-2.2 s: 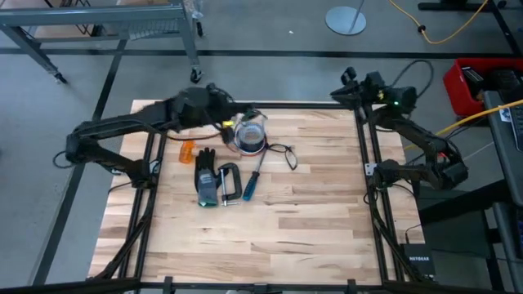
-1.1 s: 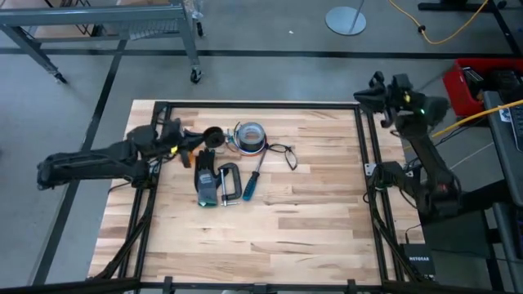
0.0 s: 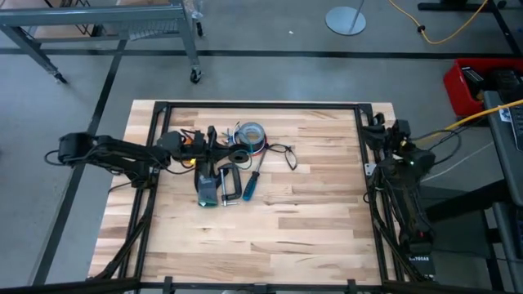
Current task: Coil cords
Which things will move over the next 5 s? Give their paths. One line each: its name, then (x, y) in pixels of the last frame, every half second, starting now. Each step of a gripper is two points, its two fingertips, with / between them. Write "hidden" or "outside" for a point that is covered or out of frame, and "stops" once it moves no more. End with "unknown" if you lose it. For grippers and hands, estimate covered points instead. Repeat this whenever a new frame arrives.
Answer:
black spool of green wire: (239, 154) (253, 160) (271, 163) (286, 163) (298, 160) stops
robot's left gripper: (236, 152)/(236, 152) (249, 154)/(249, 154) (268, 158)/(268, 158) (283, 157)/(283, 157) (295, 155)/(295, 155) stops
robot's right gripper: (359, 129)/(358, 126) (355, 125)/(354, 123) (342, 133)/(342, 131) (336, 142)/(335, 137) (332, 149)/(330, 144) (327, 152)/(326, 147) (321, 155)/(320, 150) (311, 157)/(311, 151) (309, 158)/(308, 153) stops

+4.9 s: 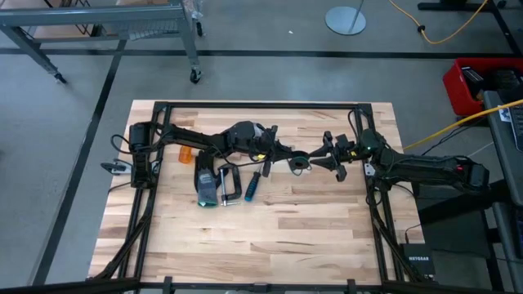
black spool of green wire: (299, 161) (299, 161) (299, 160) (300, 160) (300, 159) (301, 159) (302, 144) (305, 126) (306, 111) stops
robot's left gripper: (296, 156)/(296, 156) (296, 156)/(296, 156) (296, 156)/(296, 156) (296, 156)/(296, 156) (296, 156)/(296, 156) (295, 149)/(295, 153) (293, 142)/(292, 149) (292, 137)/(293, 144) (300, 136)/(302, 143) (312, 130)/(314, 137) (313, 127)/(316, 134)
robot's right gripper: (310, 161)/(308, 156) (309, 160)/(308, 154) (308, 157)/(306, 152) (301, 161)/(299, 156) (300, 158)/(300, 158) (300, 158)/(300, 158) (302, 134)/(302, 134) (303, 113)/(303, 113) (304, 109)/(304, 109) stops

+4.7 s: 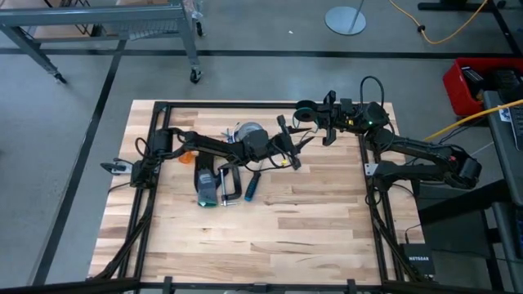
black spool of green wire: (306, 111) (306, 111) (306, 111) (306, 112) (303, 115) (305, 112) (321, 105) (343, 103) (350, 113) (344, 126) (335, 133)
robot's left gripper: (312, 128)/(314, 135) (314, 127)/(317, 134) (315, 128)/(317, 135) (316, 129)/(317, 137) (316, 130)/(317, 137) (315, 137)/(315, 137) (309, 143)/(309, 143) (303, 148)/(303, 148) (286, 143)/(286, 143) (275, 132)/(275, 132) (269, 118)/(269, 118)
robot's right gripper: (304, 109)/(304, 109) (304, 109)/(304, 109) (304, 109)/(304, 109) (304, 111)/(304, 111) (299, 114)/(299, 114) (300, 113)/(300, 113) (318, 101)/(318, 101) (343, 99)/(343, 99) (353, 111)/(353, 111) (342, 126)/(342, 126) (338, 136)/(338, 136)

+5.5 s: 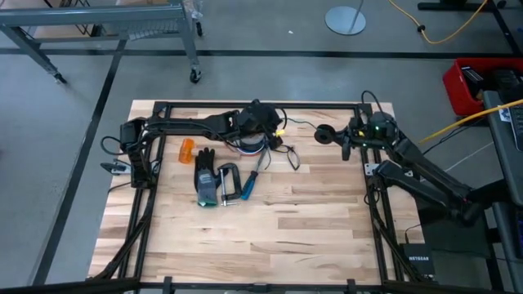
black spool of green wire: (324, 135) (317, 137) (310, 139) (303, 141) (296, 137) (291, 130) (287, 121) (283, 116) (286, 114) (294, 114) (296, 123)
robot's left gripper: (281, 120)/(281, 120) (290, 121)/(290, 121) (290, 118)/(290, 118) (289, 116)/(289, 116) (294, 118)/(294, 118) (295, 127)/(295, 127) (295, 134)/(295, 134) (296, 140)/(296, 140) (288, 142)/(288, 142) (279, 139)/(279, 139) (276, 139)/(276, 139)
robot's right gripper: (327, 136)/(327, 136) (316, 134)/(316, 134) (313, 136)/(313, 136) (305, 143)/(305, 142) (301, 141)/(301, 141) (289, 130)/(290, 129) (287, 117)/(287, 117) (285, 117)/(285, 116) (285, 116)/(285, 116) (297, 116)/(297, 116) (303, 142)/(303, 142)

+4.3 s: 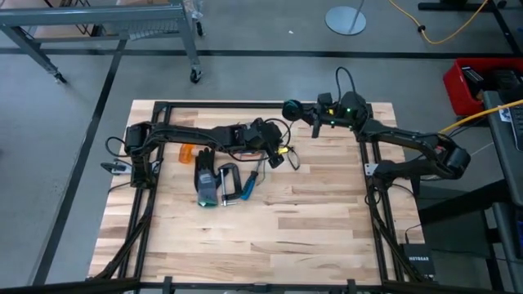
black spool of green wire: (293, 110) (295, 119) (298, 128) (300, 135) (302, 138) (304, 142) (307, 147) (307, 142) (305, 135) (296, 135) (287, 131)
robot's left gripper: (282, 141)/(282, 141) (278, 138)/(278, 138) (273, 144)/(273, 144) (273, 151)/(273, 151) (265, 153)/(265, 153) (262, 152)/(262, 152) (270, 148)/(270, 148) (272, 142)/(272, 142) (288, 133)/(288, 133) (289, 128)/(289, 128) (290, 127)/(290, 127)
robot's right gripper: (293, 111)/(293, 111) (299, 133)/(299, 133) (304, 142)/(304, 142) (300, 130)/(300, 130) (305, 138)/(305, 138) (306, 141)/(306, 141) (308, 149)/(308, 149) (309, 145)/(309, 145) (311, 133)/(311, 133) (301, 135)/(301, 135) (290, 130)/(290, 130)

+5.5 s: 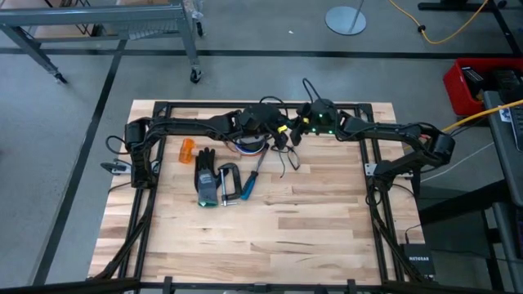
black spool of green wire: (282, 124) (281, 117) (280, 109) (287, 119) (294, 129) (299, 137) (297, 137) (295, 129) (290, 124) (285, 118) (284, 112)
robot's left gripper: (290, 128)/(290, 128) (290, 129)/(291, 130) (286, 140)/(286, 140) (284, 139)/(284, 139) (277, 140)/(277, 140) (275, 137)/(275, 137) (279, 134)/(279, 134) (282, 132)/(282, 132) (288, 133)/(288, 133) (291, 132)/(291, 132) (292, 135)/(293, 136)
robot's right gripper: (284, 122)/(284, 122) (283, 116)/(283, 116) (283, 112)/(283, 112) (289, 104)/(289, 104) (296, 124)/(296, 124) (304, 140)/(304, 140) (303, 137)/(303, 137) (301, 129)/(301, 129) (293, 126)/(294, 126) (288, 119)/(288, 119) (289, 112)/(289, 112)

